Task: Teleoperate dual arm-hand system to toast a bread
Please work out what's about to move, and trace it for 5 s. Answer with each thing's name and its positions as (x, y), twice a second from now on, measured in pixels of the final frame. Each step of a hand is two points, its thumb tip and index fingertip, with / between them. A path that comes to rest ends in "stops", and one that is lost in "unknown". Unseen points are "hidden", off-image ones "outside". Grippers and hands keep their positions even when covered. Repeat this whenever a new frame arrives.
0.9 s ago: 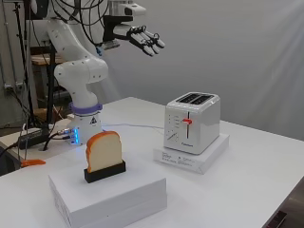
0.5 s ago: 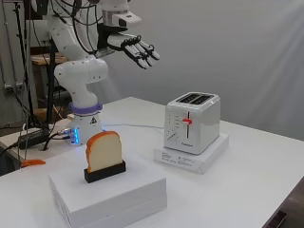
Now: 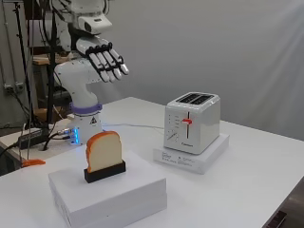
slice of bread: (104, 153) (104, 153) (103, 154) (105, 154) (142, 118) (198, 86) (201, 89) (204, 86) (203, 85) (201, 96) (200, 103)
five-fingered robot hand: (114, 66)/(127, 74) (107, 134)/(119, 148) (106, 137)/(115, 147) (105, 140)/(111, 147) (137, 101)/(150, 103) (188, 77)/(205, 77) (193, 84)/(209, 85) (196, 78)/(211, 77) (196, 77)/(210, 74) (196, 69)/(212, 77) (191, 85)/(206, 96)

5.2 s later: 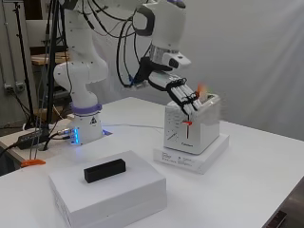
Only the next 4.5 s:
slice of bread: (200, 103) (200, 103) (201, 104) (201, 104) (201, 104) (201, 105) (201, 105) (201, 108) (200, 112) (201, 112)
red toaster lever: (187, 123) (187, 123) (187, 123) (187, 124) (187, 124) (187, 125) (187, 124) (187, 130) (187, 136) (188, 132)
five-fingered robot hand: (188, 100)/(201, 108) (184, 128)/(199, 138) (182, 137)/(196, 150) (182, 137)/(195, 151) (185, 126)/(199, 138) (181, 138)/(194, 150) (180, 133)/(192, 145) (182, 132)/(196, 143) (184, 133)/(197, 144) (188, 111)/(202, 121)

